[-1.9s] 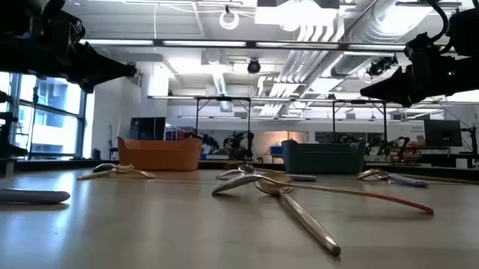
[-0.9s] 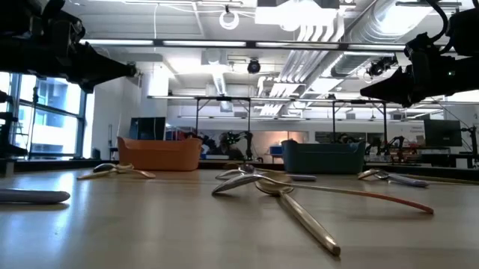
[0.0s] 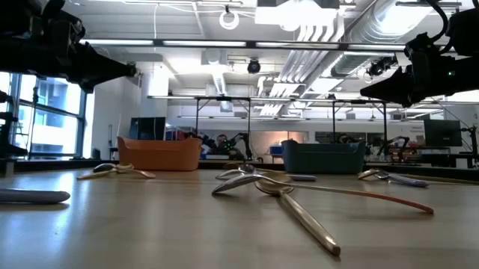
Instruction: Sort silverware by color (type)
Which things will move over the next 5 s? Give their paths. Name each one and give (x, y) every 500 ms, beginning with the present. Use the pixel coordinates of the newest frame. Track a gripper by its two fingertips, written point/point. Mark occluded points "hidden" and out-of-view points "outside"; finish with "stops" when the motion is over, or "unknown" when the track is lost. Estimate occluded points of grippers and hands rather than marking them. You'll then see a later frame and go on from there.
gray-handled silver spoon: (266, 176) (266, 176) (266, 176) (266, 176) (266, 176) (266, 176) (262, 160) (256, 129) (248, 97) (258, 63) hidden
robot's left gripper: (131, 71)/(131, 71) (131, 70)/(131, 69) (133, 82)/(133, 82) (138, 77)/(138, 77) (138, 72)/(138, 72) (138, 74)/(138, 74) (138, 75)/(138, 75) (134, 78)/(134, 78) (122, 102)/(122, 102) (131, 97)/(131, 97) (130, 101)/(130, 101)
robot's right gripper: (361, 94)/(361, 94) (361, 94)/(361, 94) (357, 84)/(357, 84) (336, 84)/(336, 86) (294, 112)/(293, 117) (266, 175)/(266, 175) (263, 180)/(262, 180) (251, 124)/(251, 124) (239, 87)/(239, 87) (257, 69)/(257, 69) outside

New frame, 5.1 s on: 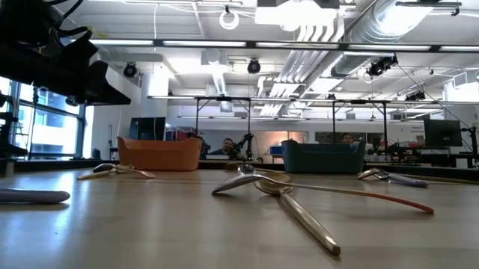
pink-handled silver spoon: (123, 170) (123, 170) (123, 170) (123, 170) (123, 170) (123, 170) (123, 170) (123, 170) (123, 170) (121, 170) (128, 157)
robot's left gripper: (130, 101)/(130, 101) (129, 102)/(130, 101) (130, 102)/(130, 101) (133, 103)/(133, 103) (136, 95)/(136, 95) (135, 96)/(135, 96) (133, 101)/(133, 101) (138, 109)/(138, 109) (130, 141)/(128, 141) (121, 168)/(110, 171) (120, 167)/(119, 167)
robot's right gripper: outside outside outside outside outside (383, 73)/(380, 76) (265, 111)/(265, 111) (252, 91)/(252, 91) (256, 74)/(256, 74) (259, 83)/(259, 83) (259, 83)/(259, 83)

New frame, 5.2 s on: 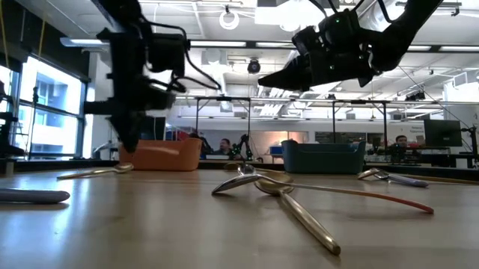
pink-handled silver spoon: (134, 149) (159, 120) (157, 136) hidden hidden hidden hidden hidden hidden hidden hidden
robot's left gripper: (135, 148)/(135, 148) (159, 121)/(159, 121) (158, 134)/(158, 134) (158, 159)/(158, 159) (159, 161)/(161, 162) (177, 126)/(182, 126) (187, 102)/(190, 100) (187, 99)/(190, 97) stops
robot's right gripper: (259, 82)/(259, 82) (259, 86)/(259, 86) (260, 94)/(260, 94) (260, 93)/(260, 93) (262, 99)/(262, 99) (261, 108)/(264, 109) (254, 142)/(257, 143) (250, 159)/(254, 160) (254, 166)/(257, 167) (254, 167)/(257, 168) (253, 171)/(255, 172)

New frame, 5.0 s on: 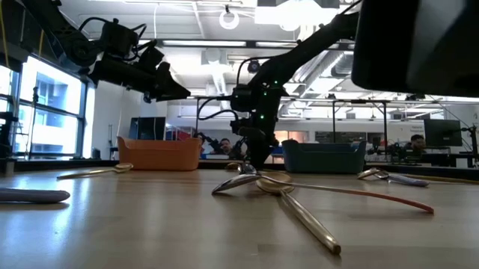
gold spoon: (255, 168) (271, 144) (287, 119) (307, 121) (319, 135) (327, 150) (327, 153) hidden hidden hidden hidden
robot's left gripper: (187, 96)/(190, 94) (187, 99)/(190, 97) (187, 99)/(190, 98) (186, 102)/(189, 101) (187, 102)/(190, 100) (192, 101)/(194, 98) (193, 100)/(195, 98) (194, 100)/(196, 98) (198, 102)/(199, 101) (182, 129)/(182, 129) (110, 150)/(107, 150)
robot's right gripper: (253, 171)/(255, 172) (247, 152)/(247, 153) (282, 108)/(282, 108) (309, 130)/(309, 130) (322, 139)/(322, 139) (324, 152)/(324, 152) (324, 154)/(324, 154) (321, 140)/(322, 139) (301, 103)/(301, 103) (289, 72)/(289, 72) (290, 79)/(290, 79)

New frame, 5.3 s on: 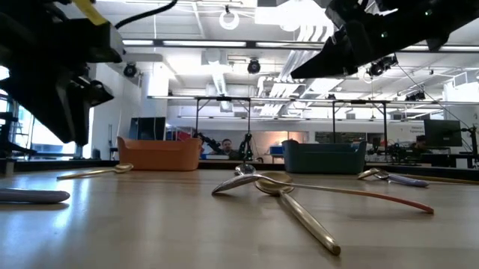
gray-handled silver spoon: (6, 195) (6, 195) (6, 195) (10, 192) (15, 190) (53, 168) (129, 116) (176, 66) (201, 41) (224, 35) (255, 31)
robot's left gripper: (83, 143)/(70, 140) (49, 167)/(11, 164) (10, 168)/outside outside outside (74, 175)/(69, 175) (147, 116)/(145, 115) (199, 61)/(199, 58) (208, 20)/(207, 17) (216, 15)/(216, 13) (216, 12)/(216, 10)
robot's right gripper: (292, 75)/(292, 75) (298, 68)/(298, 68) (299, 71)/(299, 71) (301, 76)/(301, 76) (301, 76)/(301, 76) (301, 76)/(301, 76) (301, 76)/(301, 76) (291, 78)/(291, 80) (229, 69)/(242, 77) (198, 50)/(213, 54) (218, 53)/(219, 53)

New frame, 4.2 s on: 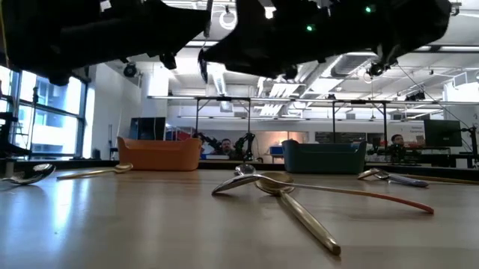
gray-handled silver spoon: (206, 37) (237, 34) (267, 30) (324, 30) (473, 47) hidden hidden hidden hidden hidden hidden
robot's left gripper: (209, 19)/(209, 17) (216, 12)/(216, 10) (214, 19)/(214, 15) (195, 55)/(195, 49) (188, 53)/(187, 47) (188, 52)/(187, 46) (188, 52)/(187, 46) (188, 52)/(187, 47) (188, 53)/(187, 48) (190, 72)/(189, 68) (189, 72)/(185, 67)
robot's right gripper: (207, 55)/(225, 64) (208, 57)/(215, 58) (237, 34)/(237, 34) (339, 59)/(339, 59) outside outside outside outside outside outside (380, 81)/(380, 84)

